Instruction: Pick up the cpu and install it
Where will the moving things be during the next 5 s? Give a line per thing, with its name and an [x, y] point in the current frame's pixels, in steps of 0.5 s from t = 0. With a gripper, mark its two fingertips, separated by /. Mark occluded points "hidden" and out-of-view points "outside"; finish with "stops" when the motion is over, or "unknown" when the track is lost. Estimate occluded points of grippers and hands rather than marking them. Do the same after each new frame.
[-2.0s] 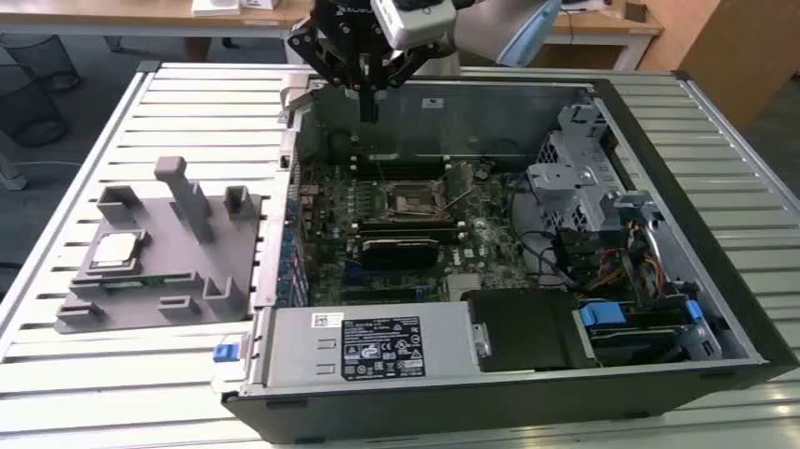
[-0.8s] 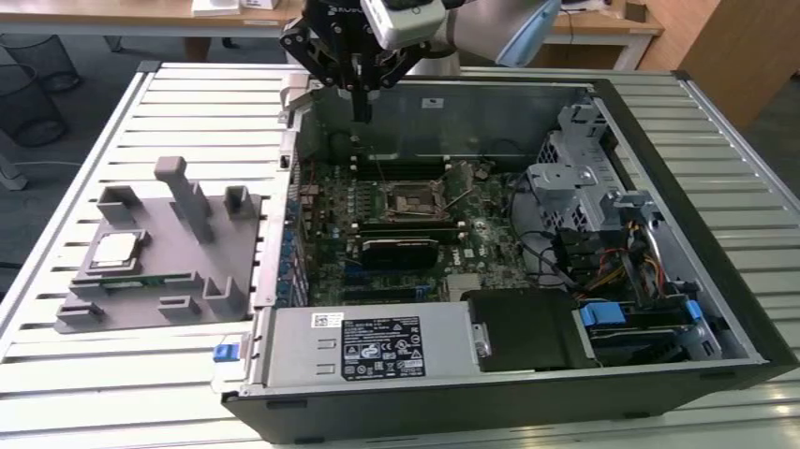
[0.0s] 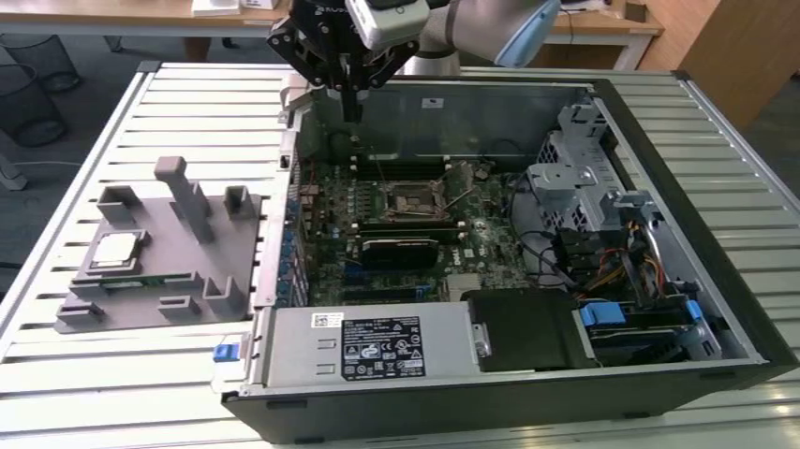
gripper: [352, 129]/[352, 129] [347, 129]/[346, 129] [342, 129]/[341, 129] [337, 129]/[336, 129] [332, 129]/[331, 129] [326, 130]/[325, 130] [319, 130]/[319, 130] [314, 130]/[314, 130] [308, 130]/[307, 130] [302, 130]/[301, 130] [296, 130]/[296, 130]

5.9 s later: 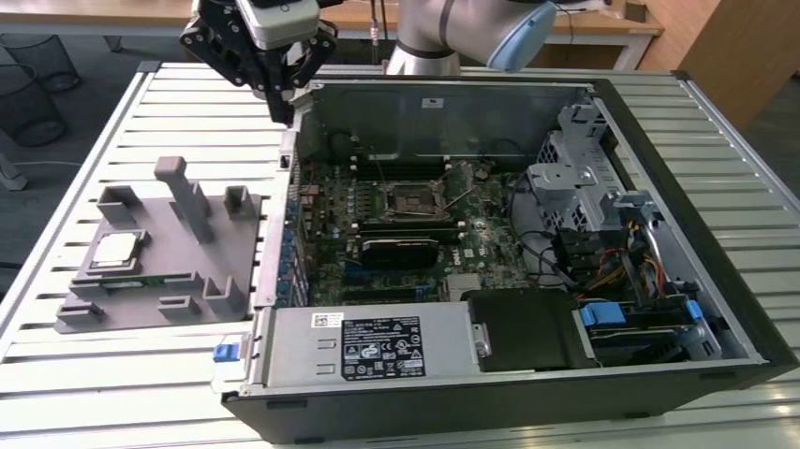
gripper: [287, 130]/[287, 130] [283, 130]/[282, 130] [279, 130]/[278, 130] [274, 131]/[274, 131] [270, 131]/[269, 131] [266, 131]/[265, 131] [262, 131]/[261, 131] [258, 131]/[257, 131] [254, 131]/[253, 131] [250, 131]/[249, 131] [246, 131]/[245, 131]

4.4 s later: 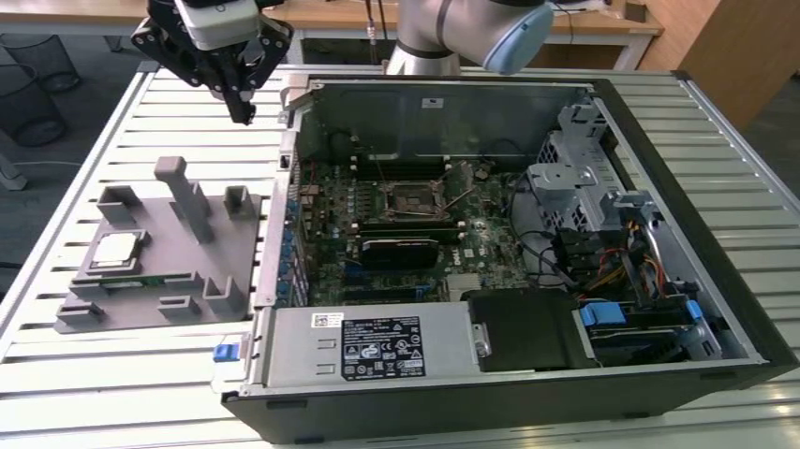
gripper: [251, 131]/[250, 131] [247, 131]/[246, 131] [242, 132]/[242, 132] [238, 132]/[238, 132] [234, 132]/[234, 132] [230, 132]/[230, 132] [226, 132]/[226, 132] [222, 132]/[222, 132] [217, 132]/[217, 132] [210, 133]/[210, 133] [205, 136]/[204, 136]

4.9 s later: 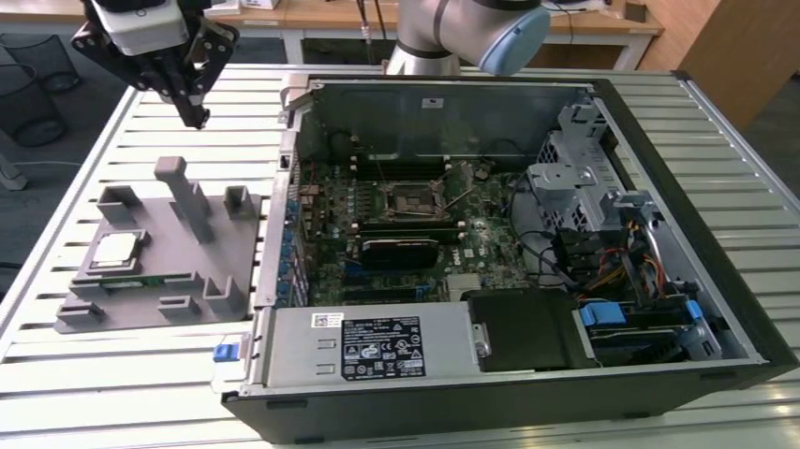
gripper: [206, 135]/[205, 135] [200, 140]/[199, 140] [192, 144]/[191, 144] [178, 148]/[177, 148] [167, 150]/[167, 150] [155, 151]/[154, 151] [134, 152]/[134, 152] [116, 152]/[115, 152] [98, 153]/[97, 153] [81, 153]/[80, 153] [69, 153]/[68, 153]

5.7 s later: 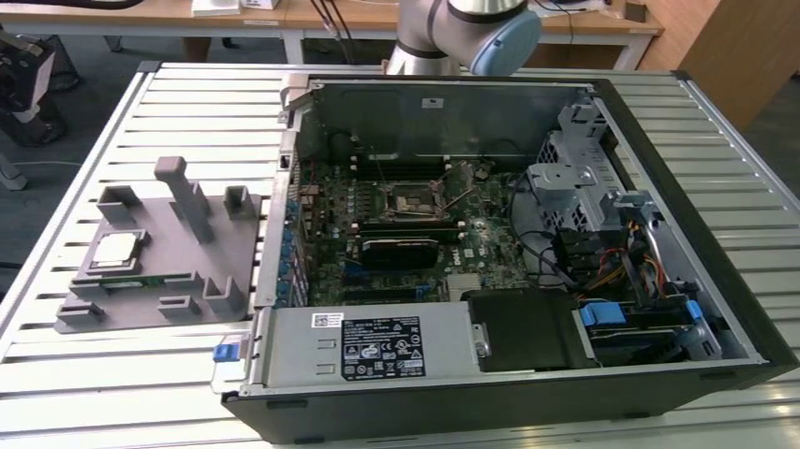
gripper: [56, 154]/[56, 154] [47, 154]/[47, 154] [40, 154]/[39, 154] [36, 153]/[36, 153] [36, 153]/[35, 153] [36, 156]/[36, 156] [41, 163]/[40, 163] [45, 168]/[44, 168] [48, 171]/[47, 171] [48, 174]/[47, 174] [57, 177]/[43, 177]

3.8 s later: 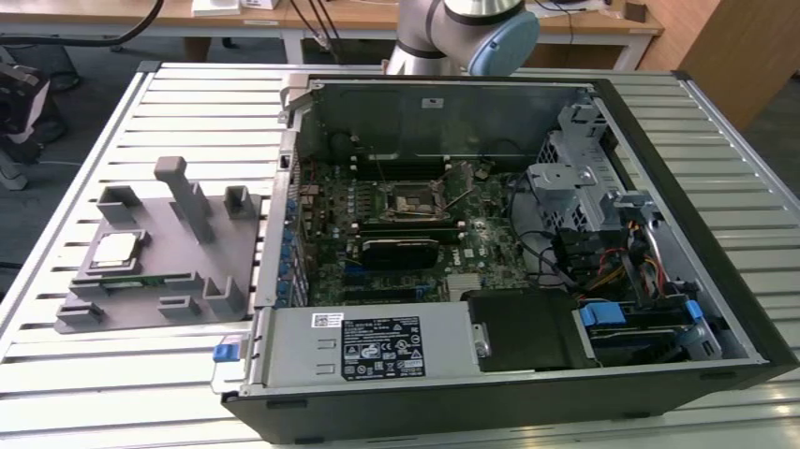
gripper: [47, 170]/[47, 170] [48, 173]/[48, 173] [50, 175]/[48, 175] [62, 179]/[40, 179] [74, 181]/[31, 183] [82, 183]/[26, 187] [86, 185]/[31, 189] [90, 189]/[36, 193] [93, 194]/[40, 198] [98, 199]/[45, 203] [101, 204]/[49, 208]

